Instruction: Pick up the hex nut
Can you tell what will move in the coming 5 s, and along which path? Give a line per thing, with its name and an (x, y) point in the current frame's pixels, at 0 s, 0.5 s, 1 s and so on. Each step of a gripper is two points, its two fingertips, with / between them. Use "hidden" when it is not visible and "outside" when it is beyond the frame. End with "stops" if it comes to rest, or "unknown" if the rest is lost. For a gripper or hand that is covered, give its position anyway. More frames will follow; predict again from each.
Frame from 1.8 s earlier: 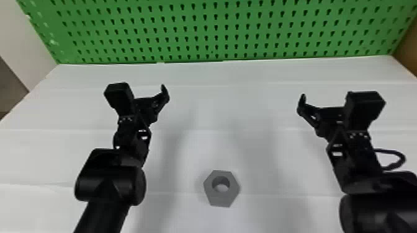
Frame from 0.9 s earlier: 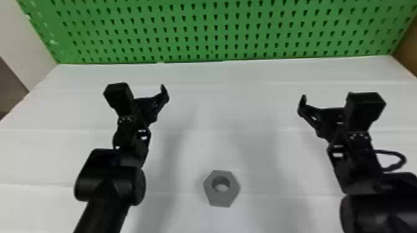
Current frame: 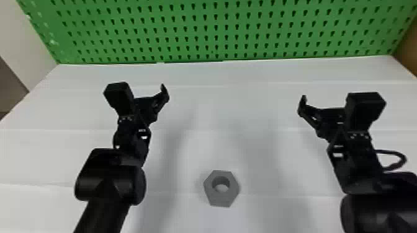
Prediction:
robot's right gripper: (304, 99)/(346, 97) (304, 90)/(348, 87) (299, 84)/(344, 79) (294, 89)/(337, 82) (285, 98)/(326, 91) (273, 106)/(312, 96) (254, 118)/(288, 107) (240, 121)/(271, 108) (228, 134)/(257, 119) (222, 152)/(249, 136) (221, 165)/(248, 147)

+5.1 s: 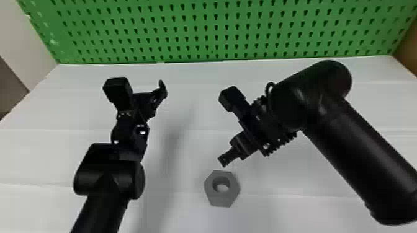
gray hex nut: (222, 189) (222, 189) (222, 189) (222, 189) (222, 189) (222, 189) (222, 188) (223, 186) (226, 183) (229, 178) (231, 165)
robot's right gripper: (222, 167)/(248, 149) (224, 175)/(250, 157) (224, 183)/(249, 164) (226, 189)/(251, 170) (227, 192)/(252, 174) (226, 189)/(252, 172) (221, 185)/(247, 169) (224, 189)/(250, 174) (230, 186)/(243, 178) (232, 183)/(238, 180) (231, 173)/(237, 170)

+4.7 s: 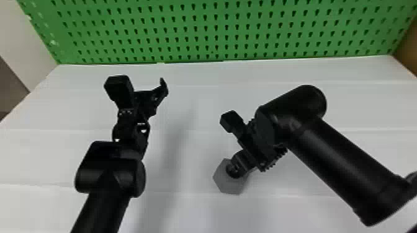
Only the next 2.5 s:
gray hex nut: (231, 176) (232, 157) (233, 137) (246, 119) (267, 102) (283, 88)
robot's right gripper: (232, 183)/(237, 179) (232, 164)/(238, 161) (235, 141)/(240, 139) (246, 115)/(252, 114) (266, 95)/(273, 94) (293, 86)/(300, 85)

